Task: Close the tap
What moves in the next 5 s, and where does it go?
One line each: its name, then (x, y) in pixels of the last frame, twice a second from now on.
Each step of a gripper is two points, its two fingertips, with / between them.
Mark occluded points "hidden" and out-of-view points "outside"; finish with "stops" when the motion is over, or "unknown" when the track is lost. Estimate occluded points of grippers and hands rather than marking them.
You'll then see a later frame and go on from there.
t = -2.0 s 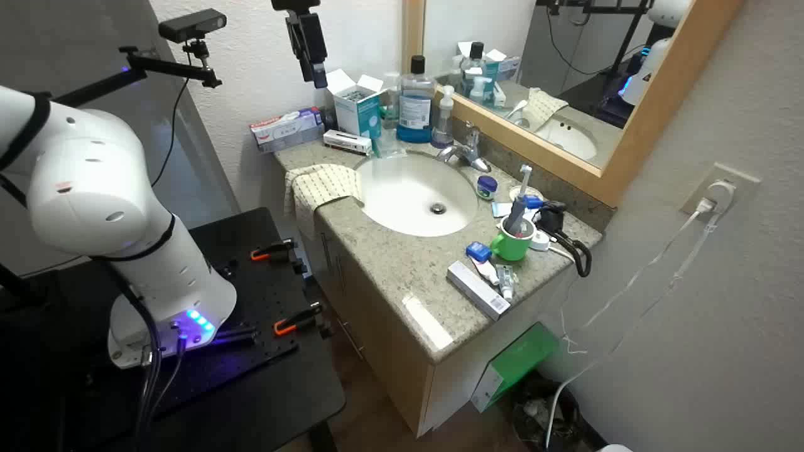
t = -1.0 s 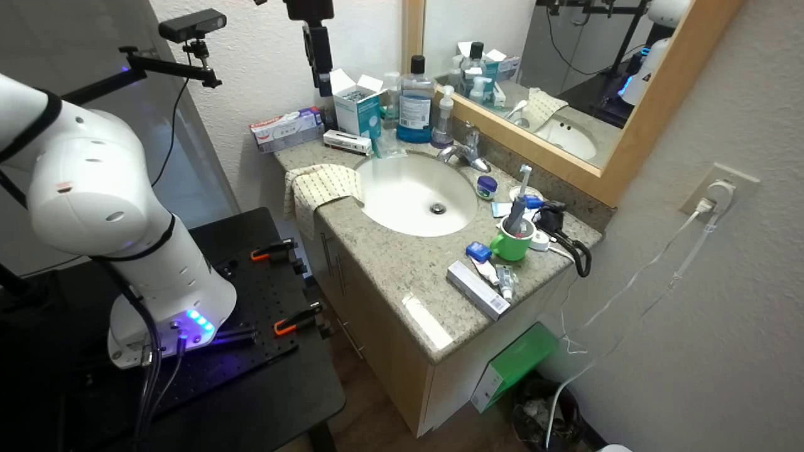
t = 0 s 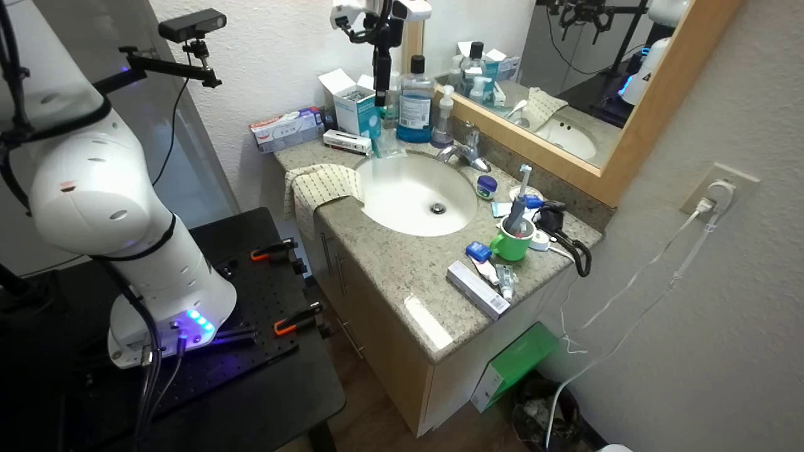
gripper: (381, 106)/(378, 90) (392, 106)/(384, 90) (396, 110)/(385, 97) (405, 113)/(391, 100) (426, 123)/(408, 109) (434, 115)/(427, 107) (454, 104)/(454, 104) (470, 106)/(470, 106) (479, 112)/(479, 112) (480, 122)/(480, 122) (478, 125)/(478, 125)

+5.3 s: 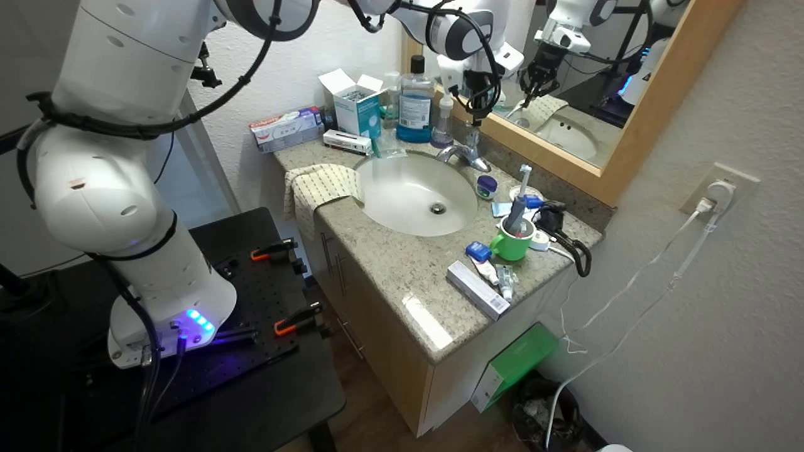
gripper: (478, 125)/(478, 125) (477, 124)/(477, 124) (476, 124)/(476, 124) (462, 132)/(462, 132) (458, 134)/(458, 134) (447, 121)/(447, 121) (429, 113)/(429, 113) (419, 121)/(419, 121) (413, 123)/(412, 123) (412, 124)/(405, 122) (413, 124)/(404, 122)

